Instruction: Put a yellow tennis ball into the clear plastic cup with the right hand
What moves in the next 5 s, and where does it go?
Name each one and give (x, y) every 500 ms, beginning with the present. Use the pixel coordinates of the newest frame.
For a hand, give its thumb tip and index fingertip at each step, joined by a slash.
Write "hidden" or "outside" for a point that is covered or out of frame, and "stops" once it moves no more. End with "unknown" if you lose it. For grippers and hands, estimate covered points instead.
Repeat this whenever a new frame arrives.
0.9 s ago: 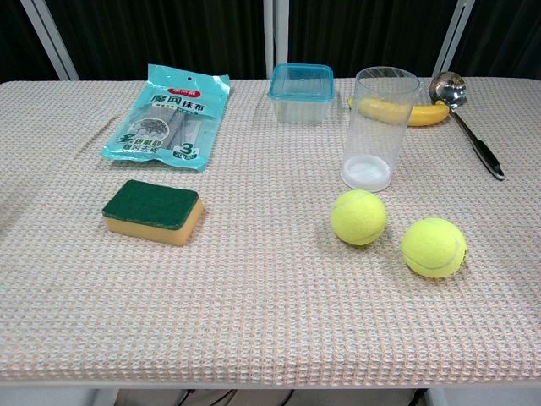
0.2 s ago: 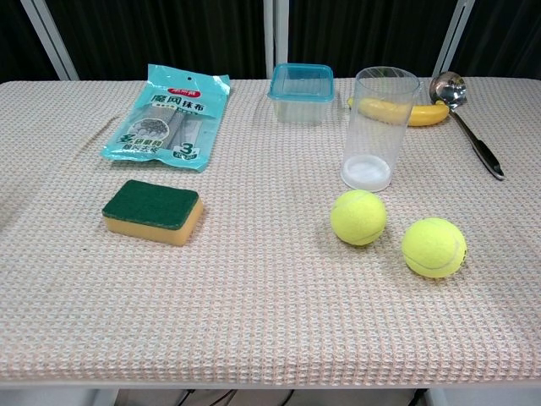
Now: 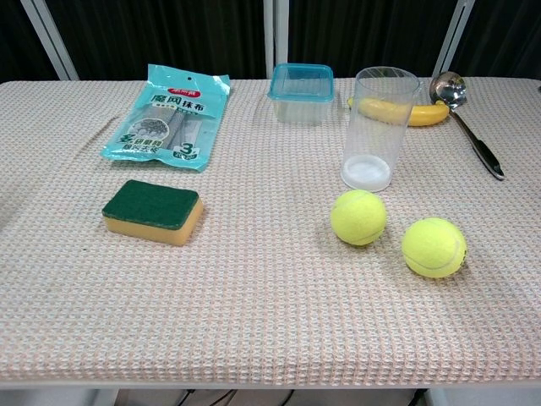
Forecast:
yellow tennis ball: (434, 248) (434, 248) (434, 248) (454, 180) (461, 74) (424, 39) (378, 131) (372, 160) stops
right robot hand: outside (478, 282)/(413, 187) (456, 288)/(401, 217) (465, 218)/(421, 152) (465, 111)/(433, 50) (429, 75)/(404, 14) (407, 93)/(380, 6) (380, 98)/(333, 0) (382, 206)/(305, 122) (386, 249)/(309, 179) (378, 243)/(325, 198)

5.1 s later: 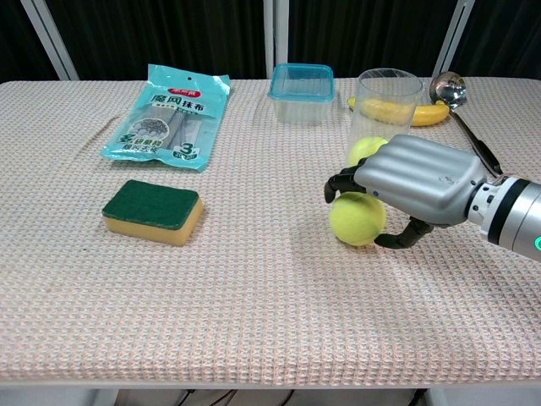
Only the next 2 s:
yellow tennis ball: (357, 218) (345, 132) (402, 49) (397, 68) (385, 105)
right robot hand: (376, 240)/(329, 200) (360, 165)/(315, 108) (405, 85)/(377, 24) (414, 91)/(388, 1) outside

